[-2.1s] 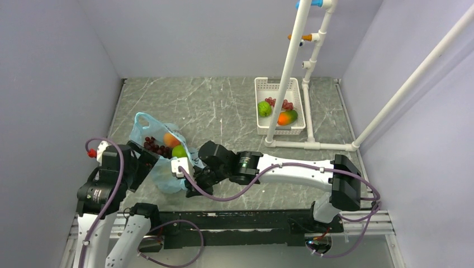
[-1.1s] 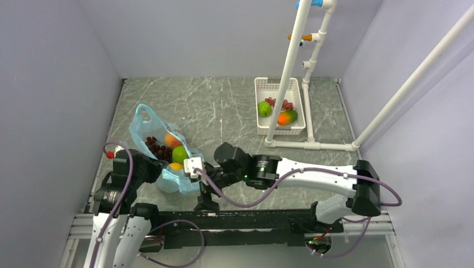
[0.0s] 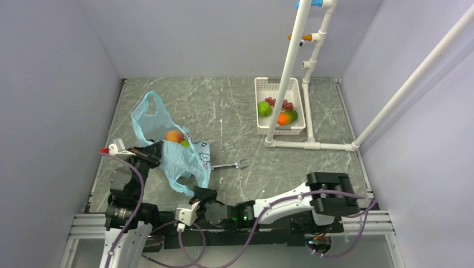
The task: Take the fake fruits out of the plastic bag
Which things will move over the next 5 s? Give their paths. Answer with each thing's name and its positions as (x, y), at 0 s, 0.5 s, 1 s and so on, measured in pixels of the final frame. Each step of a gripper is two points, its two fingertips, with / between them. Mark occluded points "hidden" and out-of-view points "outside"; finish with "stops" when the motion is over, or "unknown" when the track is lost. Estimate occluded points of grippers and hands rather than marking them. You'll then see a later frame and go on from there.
light blue plastic bag: (170, 147) (171, 150) (170, 150) (170, 149) (177, 142) (188, 132) (194, 128) (195, 130) (194, 133) (197, 144) (197, 144)
green fake apple: (184, 147) (185, 148) (185, 149) (184, 150) (184, 149) hidden (208, 138) (206, 136) hidden (206, 134) hidden
dark red fake grape bunch: hidden (159, 147) (158, 149) (159, 152) (165, 149) (179, 141) (185, 140) (187, 140) (189, 142) (187, 145) (182, 145)
orange fake peach: (174, 138) (174, 138) (173, 139) (173, 139) (176, 136) (188, 130) stops
robot's left gripper: (161, 140)/(161, 140) (164, 147)/(164, 147) (163, 154)/(163, 154) (161, 161)/(161, 161) (168, 159)/(168, 159) (184, 148)/(184, 148) (166, 148)/(183, 146) (146, 103)/(169, 100) (159, 96)/(176, 95) (172, 112)/(172, 112) (166, 113)/(166, 113)
robot's right gripper: (193, 189)/(193, 186) (210, 194)/(216, 166) (180, 144)/(200, 128) (194, 133)/(194, 133) (200, 98)/(200, 98) (208, 96)/(214, 92) (209, 101)/(231, 88) (184, 108)/(197, 100) (197, 146)/(206, 138) (206, 171)/(216, 161) (186, 142)/(200, 131)

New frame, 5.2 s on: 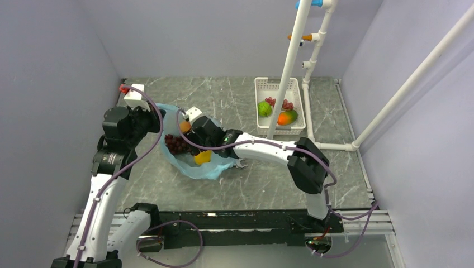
yellow fake lemon: (203, 156) (204, 155) hidden hidden (197, 139) (222, 127) hidden hidden hidden hidden hidden
robot's left gripper: (165, 111)/(165, 111) (168, 116)/(168, 116) (166, 118)/(166, 118) (167, 117)/(167, 117) (168, 117)/(168, 117) (169, 118)/(169, 118) stops
robot's right gripper: (192, 146)/(205, 136) (196, 159)/(212, 145) (199, 158)/(208, 150) (196, 154)/(208, 144) (185, 142)/(197, 131) (230, 134)/(244, 126) (299, 125)/(314, 131) (290, 104)/(303, 110) (280, 82)/(298, 88) (300, 103)/(318, 113) (289, 127)/(306, 136)

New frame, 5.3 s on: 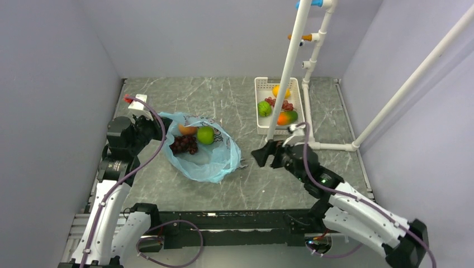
green fake apple: (206, 135) (206, 135) (205, 135) hidden hidden hidden hidden hidden (201, 134) (225, 122) hidden
robot's right gripper: (252, 151)/(269, 149) (202, 143)/(223, 128) (186, 138)/(202, 125) (197, 150)/(214, 138) (192, 139)/(211, 128) (198, 139)/(214, 129) (197, 138)/(210, 130) (197, 141)/(210, 132) (195, 143)/(208, 132) (210, 136)/(224, 126) (269, 117)/(287, 117)

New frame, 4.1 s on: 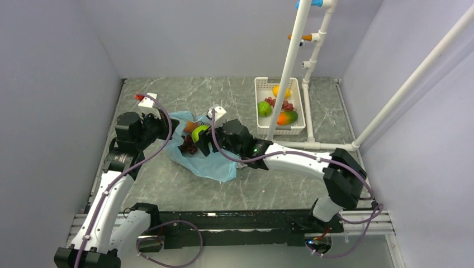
green fake apple: (201, 134) (234, 118) hidden hidden (277, 95) (270, 92) (264, 90) stops
robot's right gripper: (196, 143)/(209, 132) (223, 125)/(239, 117) (290, 113)/(307, 119) (304, 102)/(317, 112) (269, 94)/(281, 101) (271, 96)/(288, 104) (290, 115)/(308, 124) (271, 125)/(290, 129) (233, 144)/(253, 139) (194, 137)/(215, 125) (192, 141)/(204, 134)

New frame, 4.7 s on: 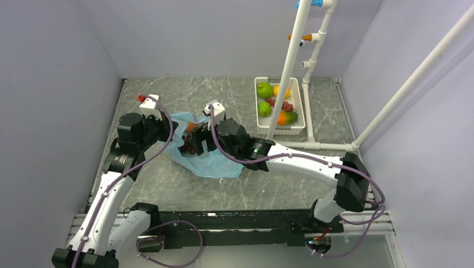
light blue plastic bag: (205, 146) (204, 145) (203, 143) (203, 140) (203, 134) (205, 130) (209, 129) (210, 129) (207, 130) (210, 132) (212, 133)
dark red fake grape bunch: (189, 145) (187, 145) (186, 145) (186, 142) (186, 138) (187, 135) (189, 134) (190, 134) hidden hidden (197, 136)
orange fake peach: (192, 127) hidden hidden hidden hidden (184, 120) (188, 119) (190, 120) hidden hidden (192, 122)
robot's right gripper: (191, 139)/(208, 128) (189, 146)/(205, 136) (178, 132)/(198, 125) (178, 129)/(198, 125) (177, 124)/(196, 122) (184, 121)/(193, 120) (197, 123)/(201, 122) (177, 136)/(192, 126) (178, 137)/(192, 128) (186, 135)/(188, 133) (193, 127)/(195, 125)

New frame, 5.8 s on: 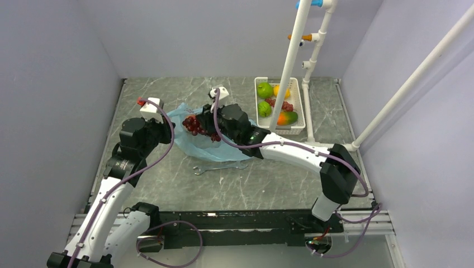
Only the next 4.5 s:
light blue plastic bag: (213, 134) (216, 134) (215, 135) (208, 140) stops
dark red fake grape bunch: (201, 127) (235, 105) (277, 132) (286, 136) (289, 129) (288, 118) (288, 114) stops
robot's left gripper: (174, 124)/(174, 124) (175, 124)/(175, 124) (173, 113)/(173, 113) (171, 117)/(171, 117) (173, 117)/(173, 117) (176, 118)/(176, 118) stops
robot's right gripper: (197, 115)/(200, 114) (237, 90)/(240, 89) (278, 114)/(282, 114) (289, 122)/(293, 122) (296, 112)/(299, 112) (281, 84)/(301, 90) (299, 108)/(317, 116) (260, 124)/(278, 121) (214, 127)/(231, 117) (198, 130)/(215, 122)

